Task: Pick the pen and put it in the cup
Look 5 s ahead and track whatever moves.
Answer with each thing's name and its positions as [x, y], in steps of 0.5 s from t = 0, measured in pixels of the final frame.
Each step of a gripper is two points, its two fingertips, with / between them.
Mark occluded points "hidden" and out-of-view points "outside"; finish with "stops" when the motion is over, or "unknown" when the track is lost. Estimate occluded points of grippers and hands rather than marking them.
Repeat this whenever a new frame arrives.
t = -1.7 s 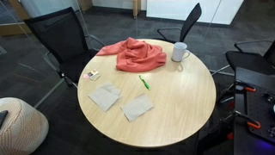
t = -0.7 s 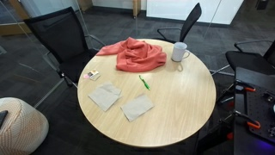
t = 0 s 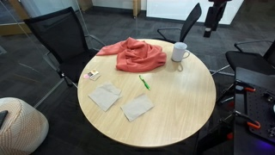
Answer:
gripper: [212, 31]/[206, 36] [186, 41]/[179, 47] [172, 50]/[163, 56] [164, 58]/[154, 64] [159, 65]/[148, 71] [159, 67]/[148, 72] [156, 68]/[145, 74] [150, 70]/[139, 75] [147, 72]/[137, 77] [146, 74]/[136, 79] [145, 76]/[138, 80]

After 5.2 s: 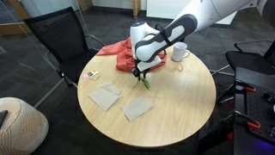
green pen: [145, 83] [145, 82] [147, 74] [158, 63] [169, 57] [173, 56] [170, 53] [169, 48] [172, 44] hidden hidden
gripper: [144, 77]/[139, 79] [142, 77]/[141, 78] [142, 69]/[141, 70] [154, 58]/[152, 58] [168, 49]/[166, 50] [168, 50]/[166, 51] [166, 48]/[164, 48] [167, 40]/[165, 40] [179, 33]/[177, 33] [192, 26]/[190, 25] [199, 17]/[197, 17]

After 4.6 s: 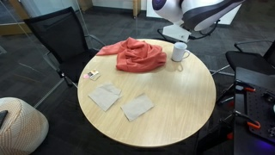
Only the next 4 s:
gripper: [195, 24]/[193, 23] [199, 16]/[197, 16] [194, 20]/[192, 20] [189, 23]/[187, 23] [186, 27]/[184, 27] [184, 31]/[182, 31] [183, 37]/[180, 37] [187, 37]/[176, 37] [189, 29]/[176, 29]

